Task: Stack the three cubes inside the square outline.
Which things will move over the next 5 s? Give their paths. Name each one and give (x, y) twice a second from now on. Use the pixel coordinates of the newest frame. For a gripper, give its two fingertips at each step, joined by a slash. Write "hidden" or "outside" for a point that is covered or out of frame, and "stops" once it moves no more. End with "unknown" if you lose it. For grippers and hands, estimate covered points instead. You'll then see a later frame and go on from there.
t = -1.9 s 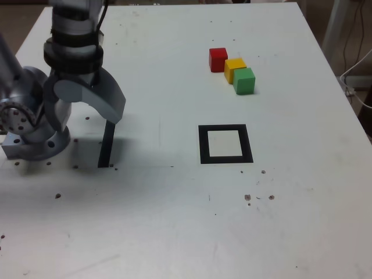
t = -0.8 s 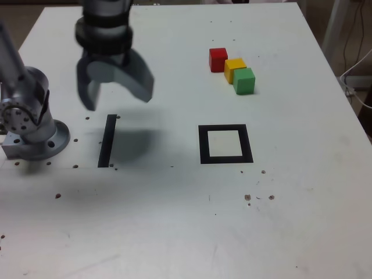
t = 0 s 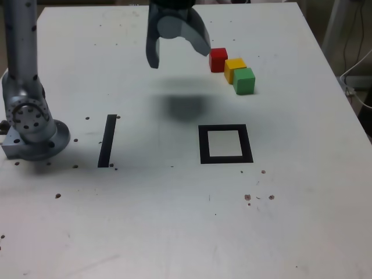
red cube: (219, 60) (219, 60) (218, 60) (217, 60) (215, 60) (209, 59) (205, 54) (204, 69) (209, 102) (219, 124) (222, 132)
gripper: (205, 67)/(160, 61) (225, 53)/(184, 48) (233, 59)/(196, 53) (232, 66)/(199, 59) (221, 65)/(198, 60) (211, 65)/(200, 62) (209, 62)/(198, 59) (207, 70)/(194, 68) (213, 111)/(198, 108) (221, 130)/(207, 127) (225, 135)/(211, 132)

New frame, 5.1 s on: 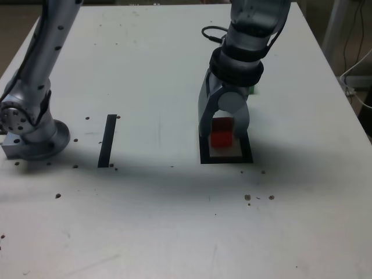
yellow cube: hidden hidden (235, 71) (235, 71) (235, 71) (235, 71) (235, 71) (233, 68) (229, 58) (225, 73) (218, 95)
gripper: (229, 136)/(211, 133) (254, 140)/(208, 131) (245, 99)/(199, 94) (250, 63)/(209, 61) (253, 68)/(217, 64) (249, 75)/(222, 72) (235, 77)/(224, 76) (235, 76)/(224, 75) (231, 59)/(219, 58) (228, 82)/(213, 79) (220, 103)/(205, 100)

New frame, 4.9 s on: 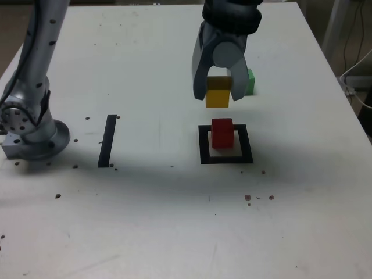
yellow cube: (219, 92) (218, 107) (224, 115) (225, 117) stops
green cube: (244, 82) (244, 82) (244, 82) (244, 82) (244, 82) (244, 82) (244, 82) (244, 82) (244, 82) (241, 82) (236, 81)
gripper: (221, 99)/(206, 97) (220, 114)/(205, 111) (226, 121)/(211, 118) (250, 128)/(212, 121) (257, 123)/(209, 115) (258, 81)/(212, 78) (265, 79)/(225, 75) (258, 87)/(229, 83) (243, 90)/(230, 88) (244, 90)/(232, 88) (240, 74)/(227, 73)

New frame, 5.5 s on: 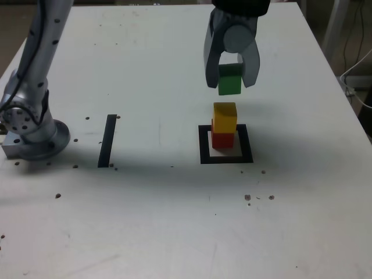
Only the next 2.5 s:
green cube: (230, 79) (226, 91) (224, 99) (227, 100) stops
gripper: (235, 88)/(219, 86) (228, 104)/(212, 101) (229, 107)/(213, 104) (248, 110)/(214, 104) (263, 110)/(211, 100) (237, 75)/(182, 70)

